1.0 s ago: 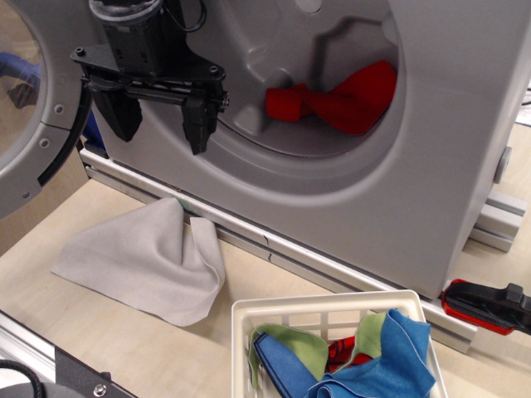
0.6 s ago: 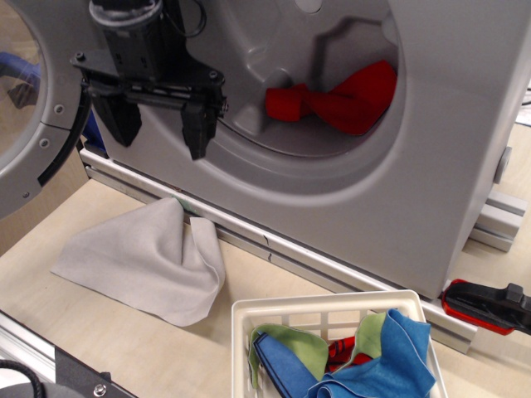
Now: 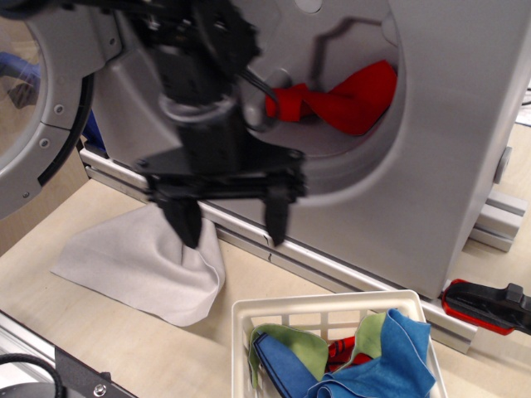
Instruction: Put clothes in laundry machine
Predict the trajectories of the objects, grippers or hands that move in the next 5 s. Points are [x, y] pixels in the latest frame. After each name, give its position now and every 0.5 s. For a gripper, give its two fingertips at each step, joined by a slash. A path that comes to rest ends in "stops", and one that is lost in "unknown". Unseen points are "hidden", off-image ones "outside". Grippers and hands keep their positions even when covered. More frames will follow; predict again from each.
plain blue cloth: [387, 370] [387, 370] [387, 370] [387, 370] [390, 371] [387, 371] [398, 365] [387, 289] [292, 158] [258, 95] [300, 88]
light green cloth: [370, 338] [370, 338] [370, 338] [369, 339] [367, 344] [365, 342] hidden hidden [270, 114] [230, 62] hidden
black robot gripper: [192, 247]/[276, 246] [248, 293]/[332, 294] [302, 350]/[388, 347] [313, 374]/[392, 383] [309, 384]/[382, 395] [321, 392]/[353, 395] [330, 359]/[347, 362] [313, 285]/[329, 287] [218, 166]/[234, 167] [193, 107]/[208, 107] [241, 101]/[257, 99]

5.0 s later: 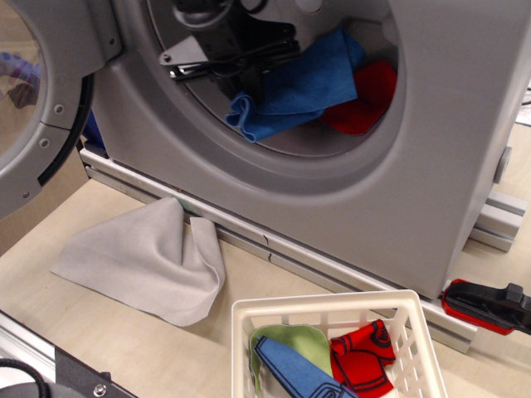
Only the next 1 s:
plain blue cloth: [300, 88] [313, 83] [304, 118]
plain red cloth: [342, 100] [351, 95] [353, 99]
black robot gripper: [241, 101]/[257, 99] [257, 98]/[277, 94] [232, 130]/[282, 124]

